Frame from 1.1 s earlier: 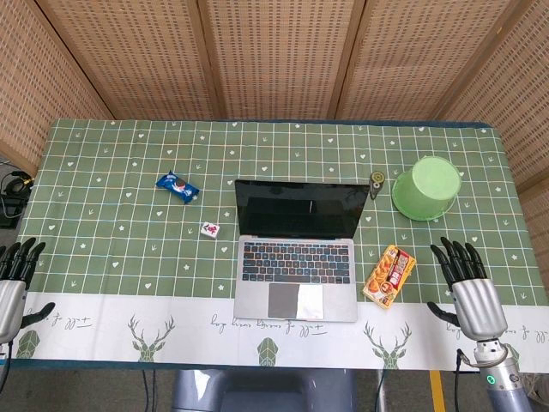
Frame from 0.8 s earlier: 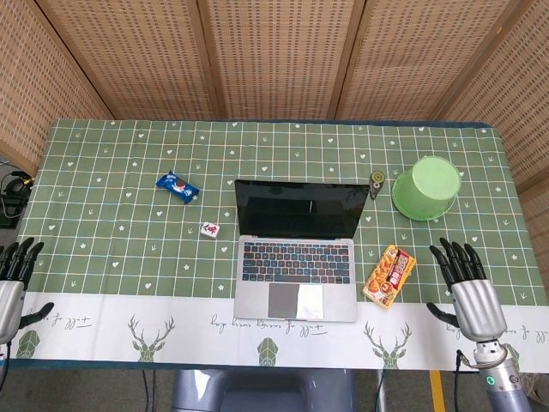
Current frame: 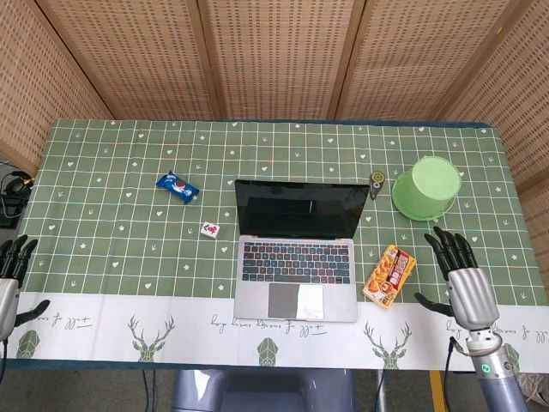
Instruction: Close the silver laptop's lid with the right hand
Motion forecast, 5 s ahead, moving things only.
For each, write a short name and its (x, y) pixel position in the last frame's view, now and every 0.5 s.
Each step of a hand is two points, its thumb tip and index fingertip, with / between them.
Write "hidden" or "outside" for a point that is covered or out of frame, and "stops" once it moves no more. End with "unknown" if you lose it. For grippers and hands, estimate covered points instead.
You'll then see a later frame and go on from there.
silver laptop: (298, 249) (298, 249) (298, 249) (298, 249) (296, 251) (293, 254) (292, 259) (291, 265) (289, 274) (288, 285) (287, 288)
right robot hand: (416, 294)/(425, 234) (390, 259)/(410, 204) (378, 219)/(396, 186) (365, 215)/(381, 185) (355, 213)/(362, 183) (348, 215)/(348, 186) (348, 216)/(344, 196) (347, 225)/(343, 205) (345, 241)/(339, 221) (339, 264)/(333, 243) (332, 288)/(321, 271)

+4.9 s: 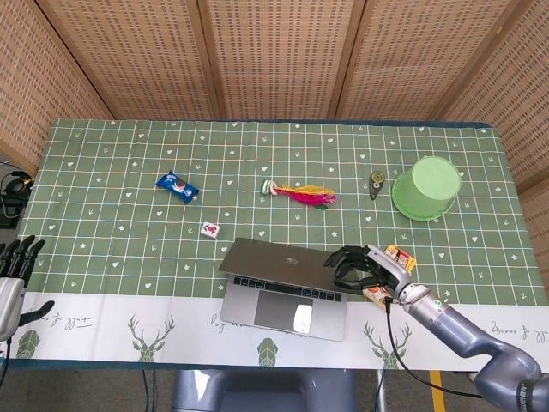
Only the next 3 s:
right robot hand: (335, 282)/(324, 264) (323, 307)/(314, 289) (312, 319)/(304, 304) (310, 323)/(302, 309) (310, 328)/(302, 312) (319, 317)/(309, 272) (362, 294)/(365, 230)

